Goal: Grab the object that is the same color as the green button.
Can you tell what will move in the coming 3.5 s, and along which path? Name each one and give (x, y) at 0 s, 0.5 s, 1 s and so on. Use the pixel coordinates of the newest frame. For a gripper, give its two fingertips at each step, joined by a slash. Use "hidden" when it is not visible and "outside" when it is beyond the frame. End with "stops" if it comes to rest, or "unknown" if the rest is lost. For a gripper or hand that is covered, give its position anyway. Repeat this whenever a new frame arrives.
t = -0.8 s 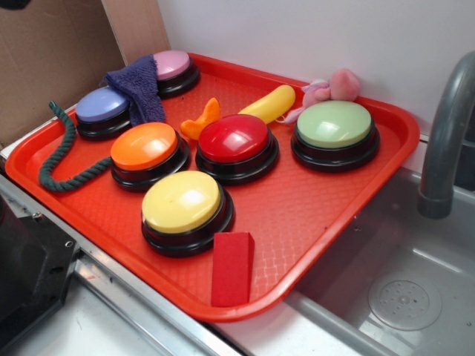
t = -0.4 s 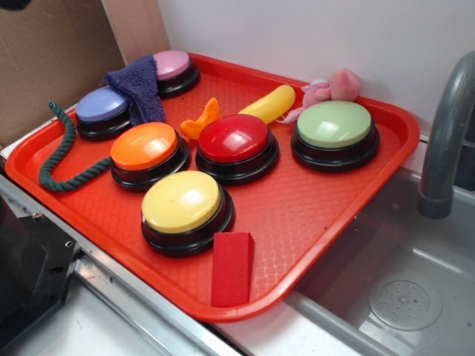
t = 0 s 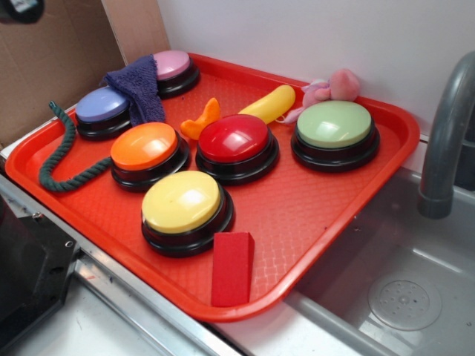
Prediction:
dark green rope: (62, 156) (62, 156) (62, 156) (62, 156) (62, 156) (62, 161) (59, 139) (58, 109)
robot's right gripper: outside/(35, 17) (22, 59)/(68, 51) (29, 99)/(77, 94) (38, 143)/(82, 136) (45, 150)/(83, 146) (63, 154)/(80, 153) (67, 135)/(80, 134) (77, 56)/(90, 55)

